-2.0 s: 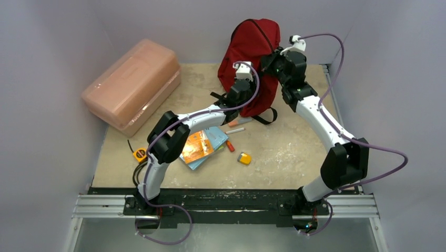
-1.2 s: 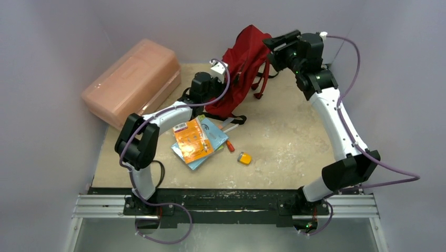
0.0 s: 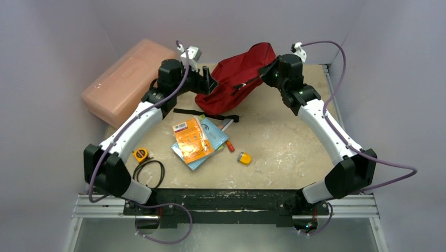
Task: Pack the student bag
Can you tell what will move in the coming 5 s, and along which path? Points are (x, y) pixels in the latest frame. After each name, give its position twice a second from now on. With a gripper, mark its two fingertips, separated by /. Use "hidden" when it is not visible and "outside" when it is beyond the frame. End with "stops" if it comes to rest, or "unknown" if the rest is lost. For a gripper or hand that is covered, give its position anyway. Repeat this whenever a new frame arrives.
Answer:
red backpack: (235, 79) (235, 78) (234, 82) (234, 85) (237, 88) (237, 88) (236, 89) stops
robot's left gripper: (206, 79)/(218, 83) (225, 97)/(234, 102) (226, 97)/(227, 97) (224, 100)/(224, 101) (225, 102)/(225, 102) (225, 104)/(226, 104) (223, 102)/(224, 102) (215, 100)/(215, 100) (217, 100)/(217, 100) stops
robot's right gripper: (260, 71)/(260, 71) (258, 71)/(258, 71) (251, 72)/(264, 76) (240, 84)/(255, 71) (234, 121)/(238, 104) (235, 111)/(237, 97) (234, 100)/(234, 100) (257, 91)/(257, 91) (229, 98)/(240, 85) (221, 110)/(224, 95) (225, 95)/(225, 95)

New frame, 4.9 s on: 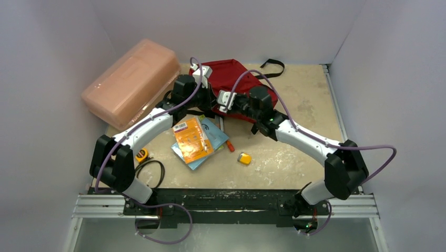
robot's left gripper: (219, 100)/(219, 100) (219, 100)/(219, 100) (219, 100)/(220, 100) (219, 100)/(220, 100) (220, 100)/(220, 100) (220, 100)/(220, 100) (218, 100)/(218, 100) (213, 98)/(214, 98) (216, 83)/(226, 88) (234, 93)/(241, 99) (236, 101)/(236, 101)
robot's right gripper: (223, 97)/(224, 96) (227, 94)/(227, 94) (225, 91)/(227, 88) (226, 100)/(233, 91) (229, 98)/(235, 91) (231, 94)/(231, 94) (242, 94)/(242, 94) (258, 97)/(258, 97) (245, 94)/(245, 94) (243, 94)/(243, 94) (248, 95)/(248, 95)

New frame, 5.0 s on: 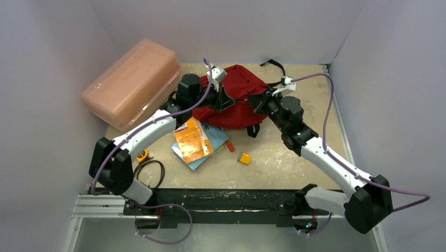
red backpack: (230, 98) (231, 98) (231, 101) (229, 104) (228, 107) (228, 111) (251, 107) (265, 116) (270, 112) (269, 106) (268, 102)
robot's left gripper: (234, 101)/(235, 101) (224, 96)/(224, 96) (231, 89)/(240, 98) (248, 94)/(250, 95) (230, 91)/(231, 92) (223, 91)/(224, 91) (252, 62)/(252, 62) (280, 76)/(280, 77) (283, 77)/(283, 77) (275, 74)/(276, 74) (251, 78)/(263, 84)
robot's right gripper: (250, 95)/(250, 95) (274, 88)/(274, 88) (269, 87)/(269, 87) (265, 87)/(265, 87) (269, 86)/(269, 86) (264, 80)/(264, 80) (284, 63)/(298, 71) (291, 79)/(311, 87) (272, 120)/(288, 125) (265, 101)/(277, 110) (268, 79)/(279, 90)

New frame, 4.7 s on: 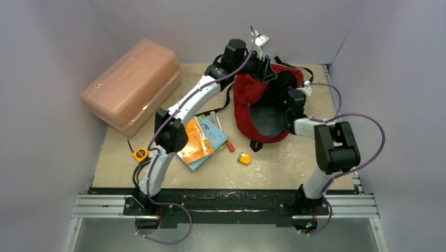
red backpack: (268, 104) (267, 100) (267, 96) stops
orange and purple book: (193, 140) (193, 140) (193, 140) (192, 140) (191, 138) (189, 137) (184, 142) (179, 141) (176, 144) (182, 139) (188, 133)
robot's left gripper: (271, 70)/(277, 76) (219, 84)/(234, 88) (167, 122)/(183, 117) (166, 127)/(181, 118) (174, 134)/(183, 126) (176, 122)/(177, 121) (167, 127)/(168, 126) (161, 129)/(162, 128) (157, 131)/(158, 130) (155, 132)/(156, 130) (147, 131)/(163, 119)
robot's right gripper: (268, 87)/(278, 98) (272, 92)/(286, 102) (273, 116)/(292, 120) (214, 131)/(228, 125) (204, 143)/(214, 138) (206, 138)/(220, 129) (190, 161)/(198, 139) (174, 155)/(184, 138) (167, 163)/(181, 141) (175, 158)/(180, 150) (193, 144)/(195, 143)

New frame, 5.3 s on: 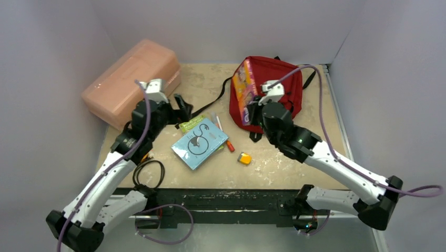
red backpack: (266, 94) (266, 94) (266, 94) (266, 94) (267, 102) (265, 109) (265, 113) (265, 112) (264, 106) stops
orange and purple book: (245, 92) (315, 98) (336, 115) (304, 122) (273, 136) (267, 128) (261, 115) (261, 107) hidden hidden hidden
robot's left gripper: (172, 107)/(192, 106) (250, 95)/(262, 110) (277, 101)/(284, 116) (271, 104)/(272, 106) (274, 91)/(274, 92) stops
robot's right gripper: (250, 105)/(253, 104) (323, 123)/(325, 124) (328, 126)/(331, 127) (307, 131)/(309, 132) (273, 146)/(274, 147) (268, 134)/(269, 136) (260, 120)/(261, 122) (261, 113)/(262, 114) (258, 103)/(259, 104) (260, 100)/(267, 108) (261, 102)/(262, 103)

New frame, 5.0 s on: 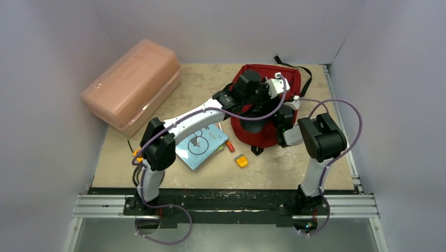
light blue book: (200, 143) (200, 143) (200, 143) (200, 143) (200, 143) (200, 141) (194, 135) (190, 129) (194, 124) (211, 113) (203, 123)
robot's left gripper: (273, 94)/(273, 94) (270, 91)/(270, 92) (260, 94)/(271, 107) (182, 120)/(199, 116) (174, 161)/(184, 146) (180, 146)/(181, 141) (173, 136)/(174, 135) (173, 127)/(173, 125) (178, 119)/(179, 115) (175, 117)/(187, 104) (195, 124)/(201, 104)
robot's right gripper: (261, 102)/(263, 103) (266, 108)/(276, 115) (283, 116)/(297, 120) (220, 124)/(235, 118) (205, 135)/(218, 129) (203, 135)/(216, 130) (210, 136)/(222, 126) (201, 146)/(212, 125) (203, 132)/(204, 131) (220, 122)/(221, 120) (215, 129)/(216, 127)

